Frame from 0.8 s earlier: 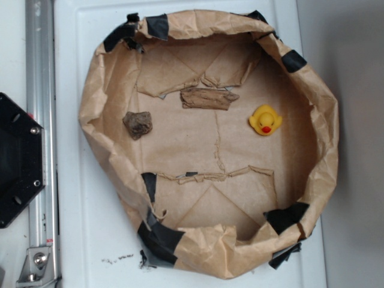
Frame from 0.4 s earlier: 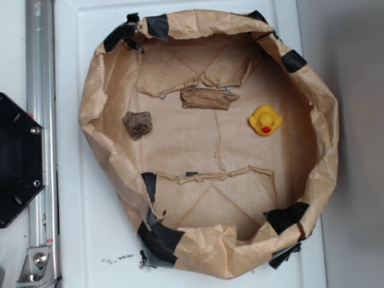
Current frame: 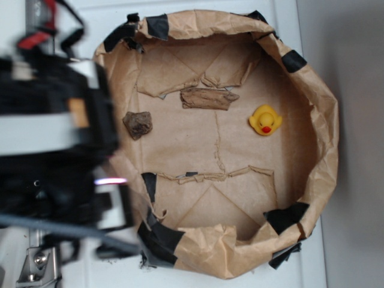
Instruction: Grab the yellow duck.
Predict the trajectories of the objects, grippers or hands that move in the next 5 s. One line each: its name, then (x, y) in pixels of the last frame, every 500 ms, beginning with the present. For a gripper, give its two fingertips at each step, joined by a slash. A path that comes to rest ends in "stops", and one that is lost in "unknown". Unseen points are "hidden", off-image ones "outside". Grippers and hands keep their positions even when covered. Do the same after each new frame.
brown piece of wood: (208, 99) (208, 99) hidden hidden hidden hidden hidden hidden hidden (197, 125) (199, 125)
black robot gripper: (93, 90)/(96, 147) (156, 85)/(163, 138) (194, 86)/(200, 134) (212, 85)/(224, 128) (221, 82)/(241, 122) (238, 84)/(259, 122) (251, 85)/(268, 123) (245, 88)/(261, 126) (234, 96)/(247, 134) (237, 98)/(243, 136) (256, 100)/(259, 136)

